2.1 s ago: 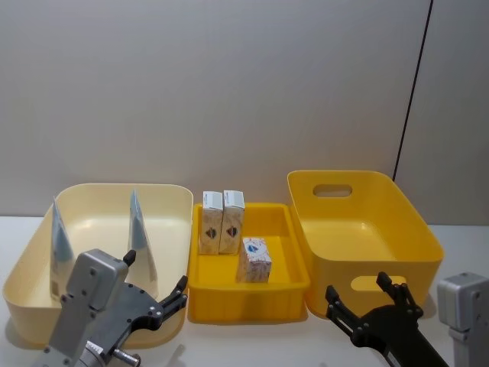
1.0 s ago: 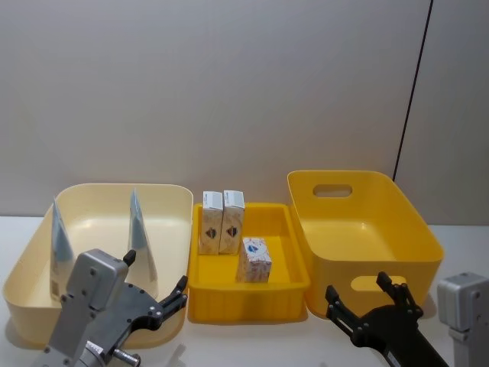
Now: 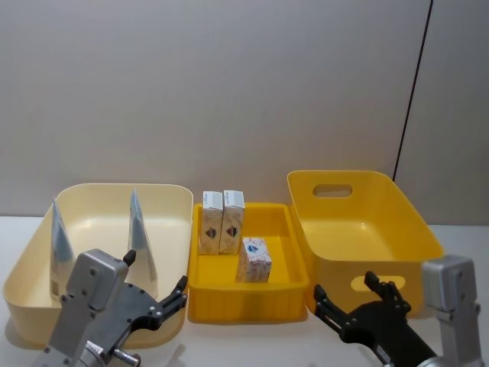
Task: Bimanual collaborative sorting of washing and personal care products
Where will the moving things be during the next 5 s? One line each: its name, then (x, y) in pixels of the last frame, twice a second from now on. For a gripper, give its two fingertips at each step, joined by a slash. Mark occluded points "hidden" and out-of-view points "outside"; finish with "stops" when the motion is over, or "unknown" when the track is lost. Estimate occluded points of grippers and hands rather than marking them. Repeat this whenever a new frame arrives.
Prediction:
robot's right gripper: (317, 293)/(367, 278) (299, 291)/(349, 279) (264, 274)/(315, 270) (245, 271)/(296, 269) (233, 267)/(283, 259) (228, 256)/(277, 247) (234, 250)/(282, 243) (229, 261)/(277, 254) (230, 263)/(278, 257) (235, 263)/(275, 257) (244, 261)/(266, 259)

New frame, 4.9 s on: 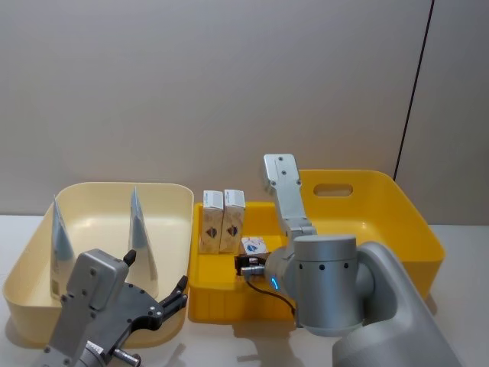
pink patterned carton: (253, 260) (253, 260) (242, 237) (255, 179) (314, 127) (355, 135) (334, 173) (335, 238) (332, 237) (328, 236) (327, 238)
robot's left gripper: (136, 250)/(185, 276) (136, 250)/(185, 276) (136, 250)/(185, 276) (136, 250)/(185, 276) (136, 250)/(185, 276) (136, 250)/(185, 276) (136, 250)/(185, 276) (136, 250)/(185, 276) (133, 245)/(182, 272) (115, 210)/(166, 240) (62, 188)/(121, 217)
robot's right gripper: (244, 261)/(266, 259) (244, 261)/(266, 258) (236, 229)/(257, 227) (245, 170)/(266, 167) (307, 116)/(329, 114) (351, 127)/(373, 125) (330, 161)/(353, 160) (311, 172)/(355, 172) (308, 176)/(354, 175) stops

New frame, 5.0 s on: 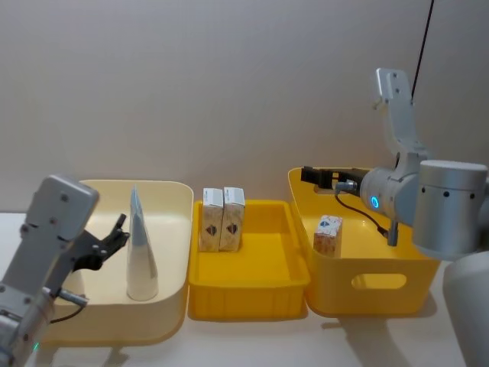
blue and white cleanser tube: (65, 258) (65, 258) (65, 258) (65, 258) (65, 258) (65, 258) (67, 258) (68, 257) (70, 256) (70, 254) (73, 249)
robot's left gripper: (62, 188)/(121, 217) (27, 206)/(90, 226) (27, 228)/(87, 245) (32, 232)/(87, 251) (42, 238)/(92, 258) (45, 235)/(94, 256) (50, 233)/(97, 253) (63, 236)/(89, 248) (68, 238)/(84, 245) (68, 238)/(83, 245) (68, 232)/(83, 238)

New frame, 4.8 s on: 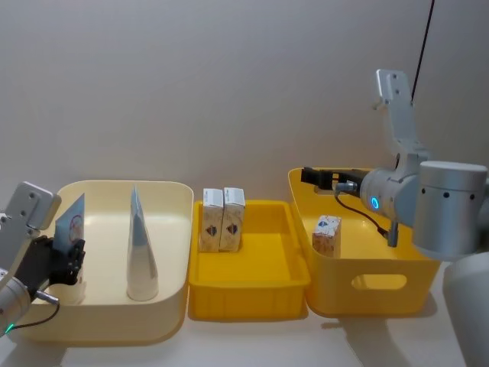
blue and white cleanser tube: (69, 253) (79, 244) (81, 208) (78, 158) (84, 97) (103, 62) (124, 50) (139, 67) (147, 80) (149, 88) (151, 93)
robot's left gripper: (67, 235)/(82, 241) (79, 222)/(93, 229) (84, 192)/(98, 200) (76, 137)/(90, 147) (81, 71)/(98, 84) (102, 31)/(119, 44) (120, 28)/(137, 39) (136, 51)/(150, 59) (142, 65)/(155, 71) (145, 73)/(158, 78) (147, 77)/(160, 83)
robot's right gripper: (307, 177)/(353, 176) (307, 177)/(353, 176) (307, 177)/(353, 176) (307, 177)/(353, 176) (300, 173)/(346, 171) (274, 169)/(320, 160) (247, 172)/(290, 155) (226, 171)/(265, 144) (214, 180)/(244, 139) (217, 190)/(235, 139) (212, 188)/(227, 134)

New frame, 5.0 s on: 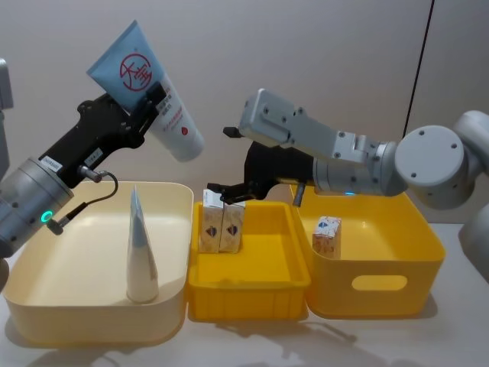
blue and white cleanser tube: (151, 93) (154, 96) (155, 96) (158, 96) (158, 96) (157, 96) (157, 96) (158, 95) (159, 94) (204, 77) (261, 67)
robot's left gripper: (147, 77)/(160, 83) (149, 80)/(162, 86) (150, 80)/(163, 85) (154, 80)/(167, 86) (155, 82)/(168, 87) (155, 82)/(168, 87) (155, 82)/(168, 88) (152, 80)/(174, 89) (142, 76)/(183, 93) stops
robot's right gripper: (212, 188)/(227, 134) (201, 179)/(218, 126) (187, 173)/(207, 122) (173, 167)/(195, 117) (169, 158)/(188, 118) (169, 153)/(185, 121) (169, 153)/(185, 120) (169, 152)/(184, 120) (171, 151)/(187, 119) (212, 134)/(230, 104) (262, 119)/(285, 94)

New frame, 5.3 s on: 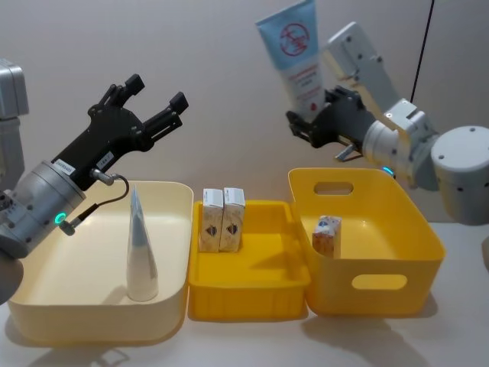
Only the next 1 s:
blue and white cleanser tube: (297, 62) (341, 88) (346, 122)
robot's right gripper: (293, 118)/(319, 96) (335, 139)/(364, 125) (335, 169)/(362, 160)

